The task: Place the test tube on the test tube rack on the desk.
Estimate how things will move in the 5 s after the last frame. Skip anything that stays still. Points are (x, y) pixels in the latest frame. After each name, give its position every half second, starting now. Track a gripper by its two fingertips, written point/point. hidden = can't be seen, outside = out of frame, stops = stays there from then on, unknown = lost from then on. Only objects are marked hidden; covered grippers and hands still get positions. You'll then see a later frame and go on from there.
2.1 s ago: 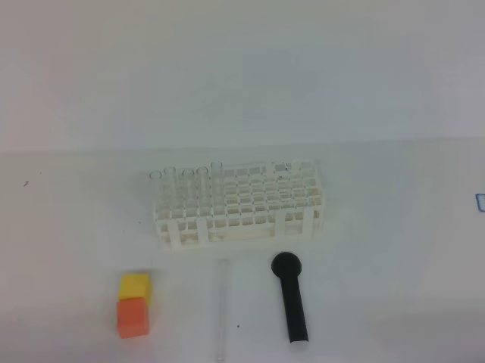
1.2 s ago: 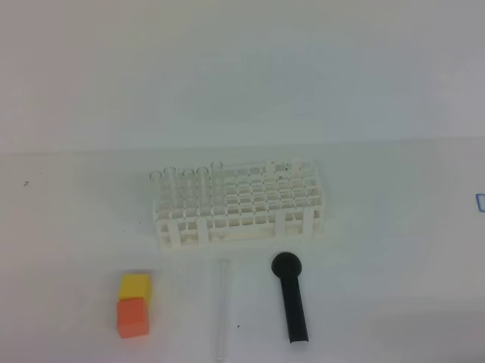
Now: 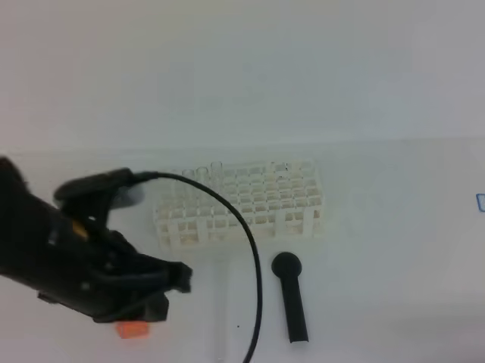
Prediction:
clear glass test tube: (222, 312) (222, 312) (222, 312) (221, 312) (218, 312) (230, 203) (193, 212) (183, 263) (209, 281) (245, 298) (288, 319)
left gripper: (161, 318)/(136, 312) (217, 324)/(191, 324) (226, 335)/(199, 335) (232, 343)/(207, 342) (224, 341)/(208, 340) (233, 232)/(221, 221) (201, 250)/(187, 237) (197, 303)/(180, 291) (222, 317)/(206, 305) (255, 331)/(240, 317) (296, 348)/(282, 330)

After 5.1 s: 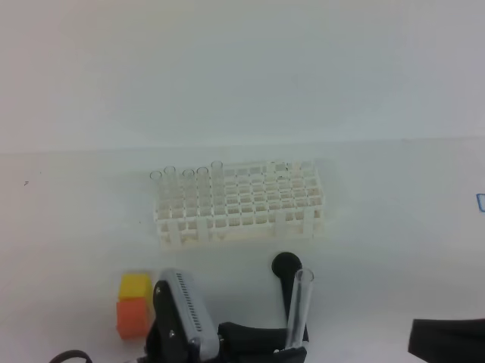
clear glass test tube: (297, 323) (283, 296) (279, 283) (276, 270) (267, 237) (268, 204) (298, 170) (343, 178) (358, 228) (359, 237) (359, 236)
left gripper: (305, 352)/(291, 333) (293, 327)/(279, 310) (292, 314)/(276, 298) (291, 301)/(274, 287) (289, 290)/(267, 281) (298, 313)/(280, 302) (299, 330)/(288, 313) (253, 337)/(244, 315) (204, 361)/(193, 338) outside outside
right gripper: (410, 346)/(414, 325) (327, 301)/(328, 284) (296, 278)/(300, 260) (265, 255)/(271, 235) (247, 224)/(253, 203) (248, 191)/(254, 170) (278, 159)/(286, 135) (323, 171)/(332, 142) (339, 223)/(347, 195) (339, 229)/(348, 203) (339, 228)/(348, 202)

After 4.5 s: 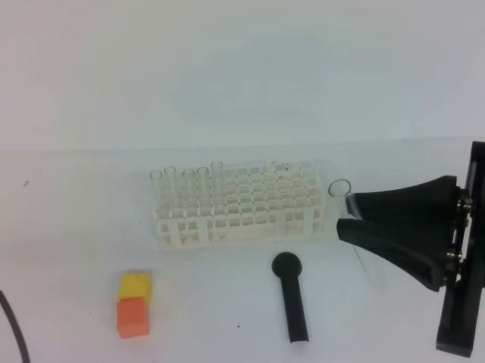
clear glass test tube: (359, 237) (359, 236) (359, 233) (358, 229) (348, 234) (339, 237) (356, 221) (339, 174) (257, 144) (235, 156) (239, 163)
right gripper: (339, 229)/(348, 203) (339, 228)/(348, 202) (339, 225)/(348, 199) (337, 220)/(347, 195) (327, 225)/(335, 201) (318, 228)/(325, 205) (335, 210)/(346, 191) (321, 160)/(338, 146) (243, 126)/(261, 116) (224, 136)/(240, 130) (229, 144)/(244, 139)

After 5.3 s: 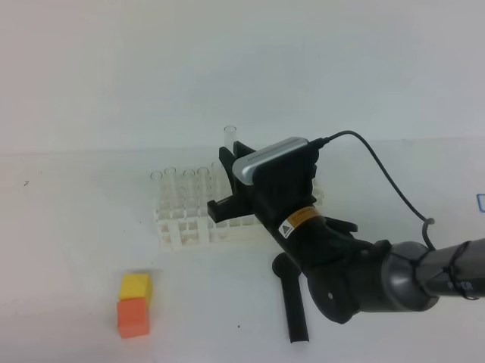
clear glass test tube: (232, 169) (229, 180) (226, 190) stops
right gripper: (223, 151)/(237, 145) (216, 151)/(237, 141) (209, 151)/(237, 136) (227, 76)/(243, 64) (252, 20)/(259, 11) outside outside outside outside outside outside

